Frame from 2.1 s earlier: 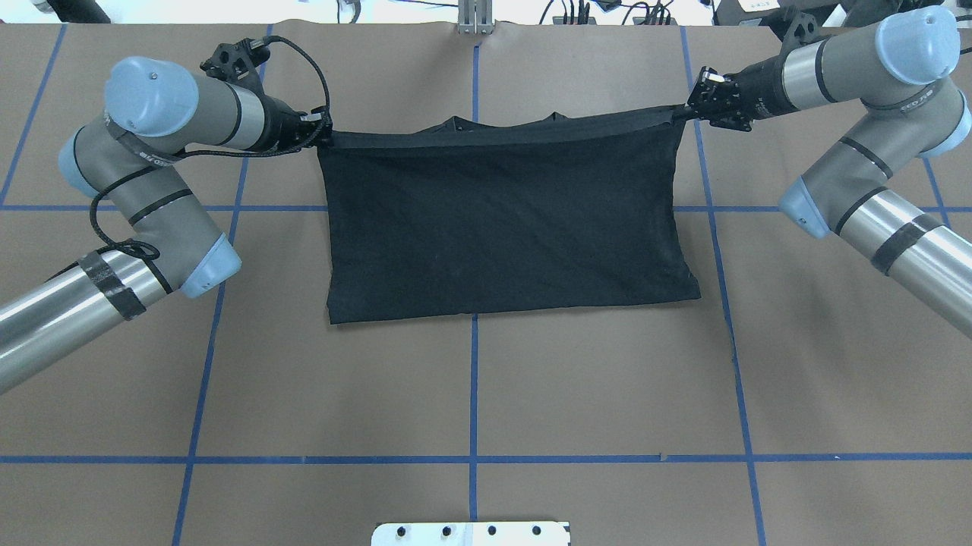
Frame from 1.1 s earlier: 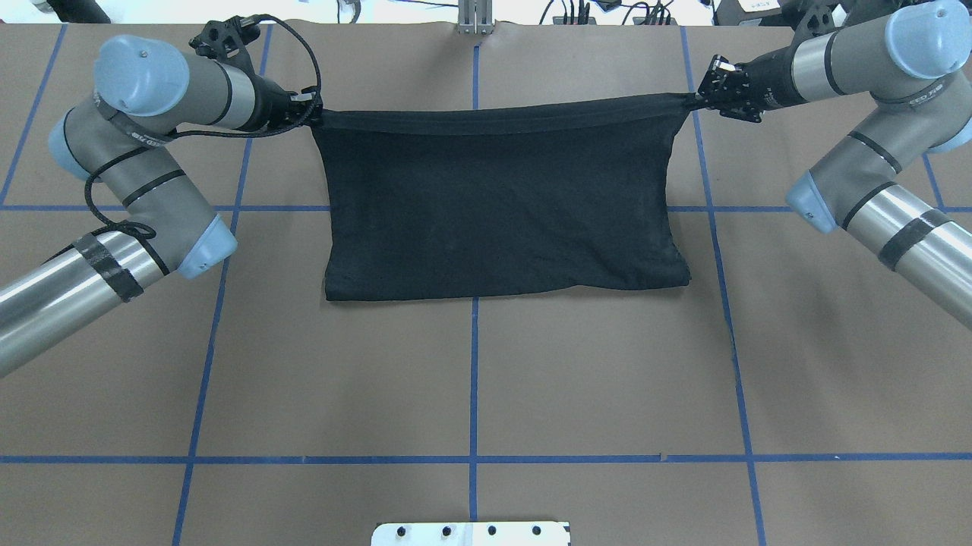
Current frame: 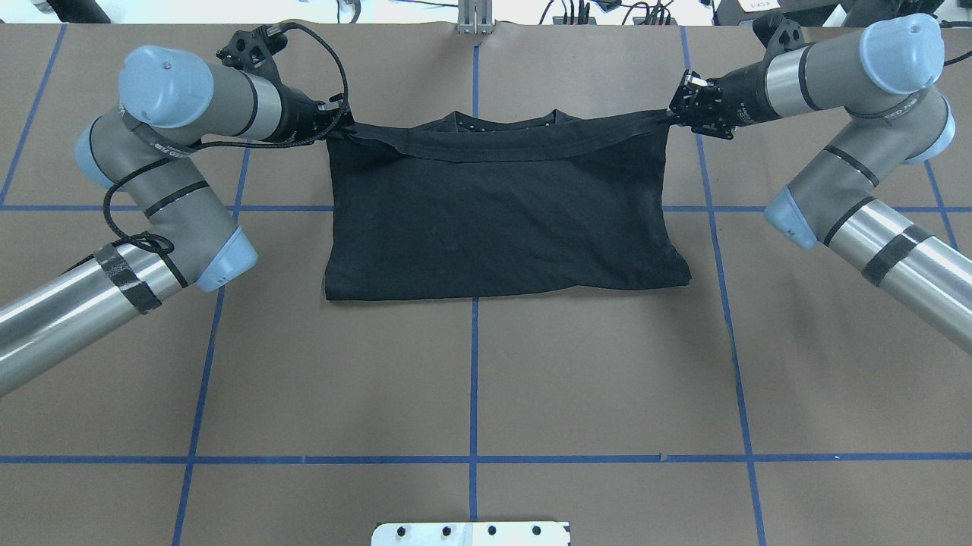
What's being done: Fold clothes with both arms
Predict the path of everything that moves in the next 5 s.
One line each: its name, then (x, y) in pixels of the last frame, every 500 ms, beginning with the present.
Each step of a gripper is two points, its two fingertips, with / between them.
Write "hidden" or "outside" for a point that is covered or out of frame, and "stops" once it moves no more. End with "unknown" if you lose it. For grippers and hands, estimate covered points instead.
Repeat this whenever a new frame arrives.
black t-shirt: (501, 208) (501, 208) (501, 208) (501, 208) (501, 208) (501, 208) (501, 208) (501, 208) (499, 231) (496, 271) (494, 308)
robot's left gripper: (336, 135)/(358, 125) (315, 133)/(360, 114) stops
robot's right gripper: (658, 117)/(660, 120) (649, 97)/(677, 126) (632, 133)/(669, 172) (635, 185)/(675, 220) (655, 208)/(696, 238) (650, 234)/(692, 262) (649, 245)/(689, 270) (659, 259)/(681, 273) (657, 292)/(658, 293) (641, 362)/(641, 362) (558, 487)/(559, 488)

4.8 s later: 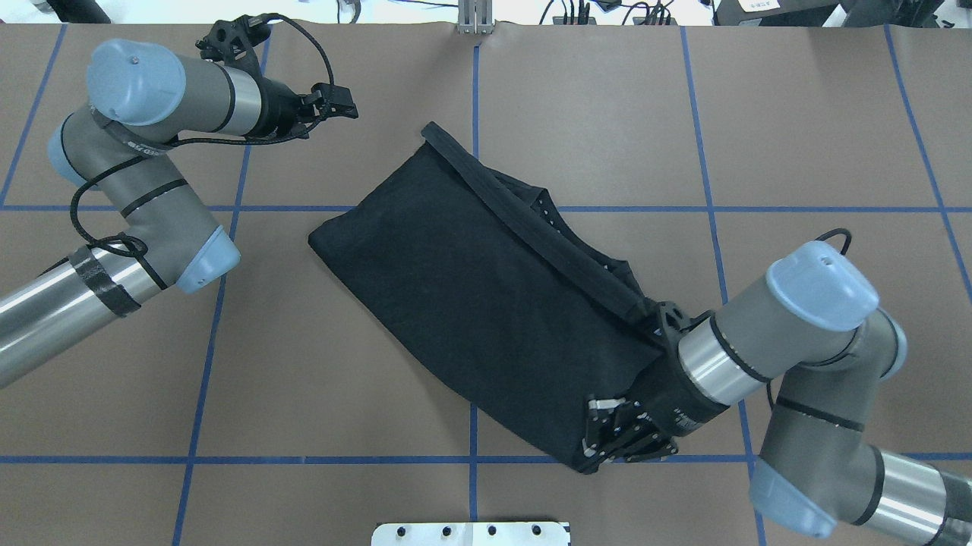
black t-shirt: (494, 297) (494, 327) (494, 355) (494, 355) (494, 355) (494, 355) (494, 355) (494, 355) (494, 355) (494, 355) (481, 320)
robot's left gripper: (309, 131)/(355, 112) (308, 131)/(353, 112) (308, 132)/(353, 113) (301, 156)/(346, 138) (306, 201)/(352, 186) (309, 229)/(356, 215) (315, 243)/(359, 232) (322, 245)/(354, 237) (341, 246)/(343, 245) (344, 238)/(346, 238) (340, 189)/(342, 188)
robot's right gripper: (589, 446)/(590, 446) (530, 526)/(533, 527) (501, 508)/(556, 524) (516, 367)/(572, 397) (538, 280)/(588, 317) (543, 258)/(592, 296) (550, 245)/(597, 285) (555, 240)/(602, 280) (559, 239)/(606, 279) (570, 234)/(616, 275) (583, 222)/(628, 264)

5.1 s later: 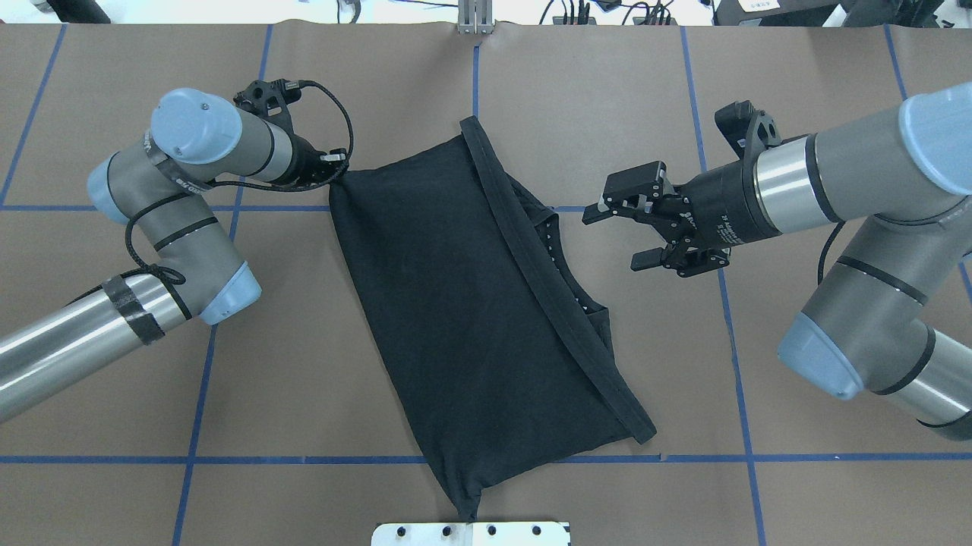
black t-shirt: (478, 312) (463, 288) (460, 269) (460, 262) stops
robot's left gripper: (337, 179)/(339, 178) (346, 135)/(347, 135) (363, 114)/(365, 113) (382, 97)/(384, 96) (386, 93)/(389, 92) (369, 92)/(403, 83) (338, 64)/(383, 49) (297, 78)/(342, 61) (270, 113)/(313, 98) (258, 123)/(301, 109) (258, 125)/(301, 110)
robot's right gripper: (585, 219)/(629, 262) (589, 212)/(634, 255) (594, 214)/(638, 257) (597, 209)/(640, 253) (598, 208)/(641, 251) (598, 208)/(641, 251) (600, 195)/(643, 239) (592, 183)/(639, 221) (550, 209)/(608, 224) (529, 237)/(591, 230) (515, 291)/(572, 277)

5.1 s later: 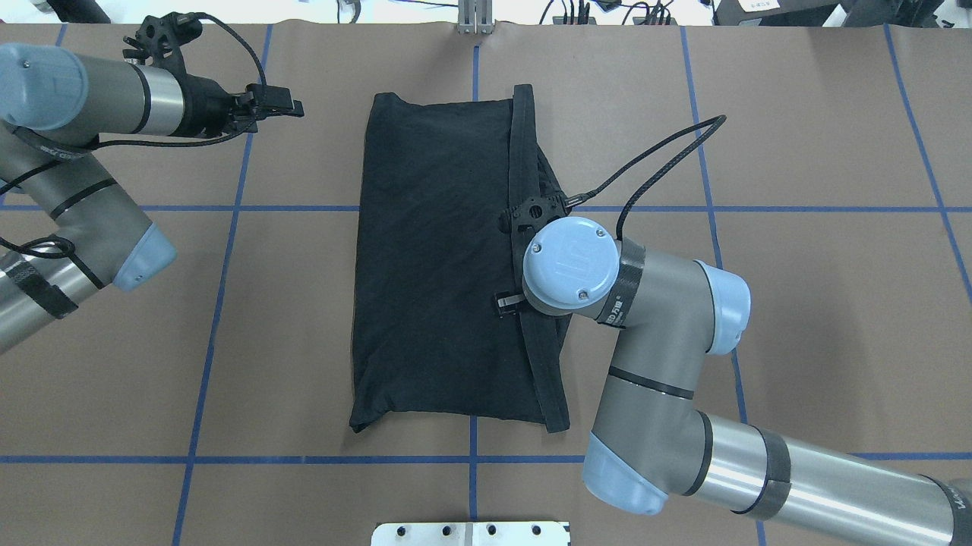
robot's left gripper: (259, 125)/(302, 110) (262, 124)/(305, 109) (264, 123)/(307, 108) (265, 123)/(308, 108) (267, 124)/(309, 109) (277, 137)/(320, 123) (282, 141)/(324, 127) stops
robot's right gripper: (516, 301)/(572, 286) (522, 329)/(577, 311) (523, 333)/(577, 315) (525, 336)/(578, 318) (531, 336)/(585, 318) (555, 326)/(610, 310) (587, 324)/(643, 310) (592, 321)/(650, 307) (560, 338)/(617, 322) (551, 354)/(607, 336) (544, 352)/(598, 334)

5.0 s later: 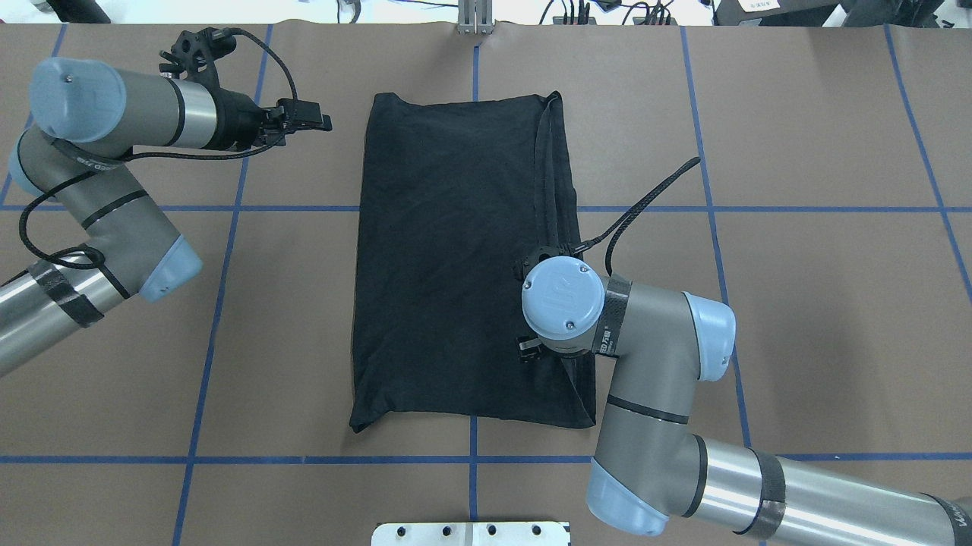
robot's right gripper: (543, 351)/(597, 334) (555, 346)/(609, 327) (568, 345)/(621, 326) (578, 337)/(632, 318) (584, 320)/(639, 301) (557, 332)/(612, 311) (558, 342)/(611, 321) (565, 341)/(617, 320) (576, 329)/(629, 308) (580, 324)/(633, 303) (560, 339)/(614, 316)

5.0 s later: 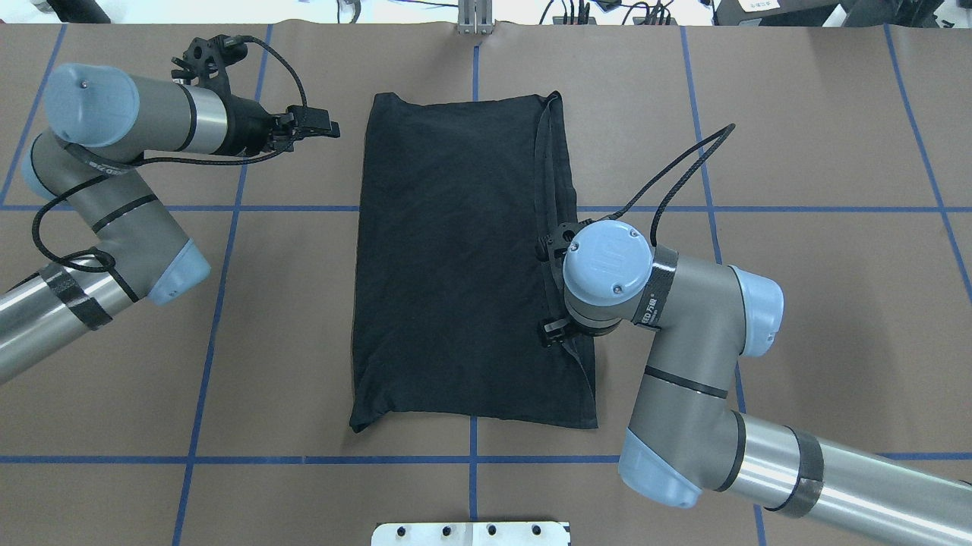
robot's right gripper: (561, 338)/(615, 316) (561, 352)/(613, 329) (569, 361)/(621, 337) (578, 360)/(629, 336) (599, 348)/(650, 326) (608, 339)/(661, 318) (574, 320)/(628, 299) (551, 322)/(602, 301) (567, 326)/(618, 305) (575, 328)/(626, 307) (586, 320)/(637, 300)

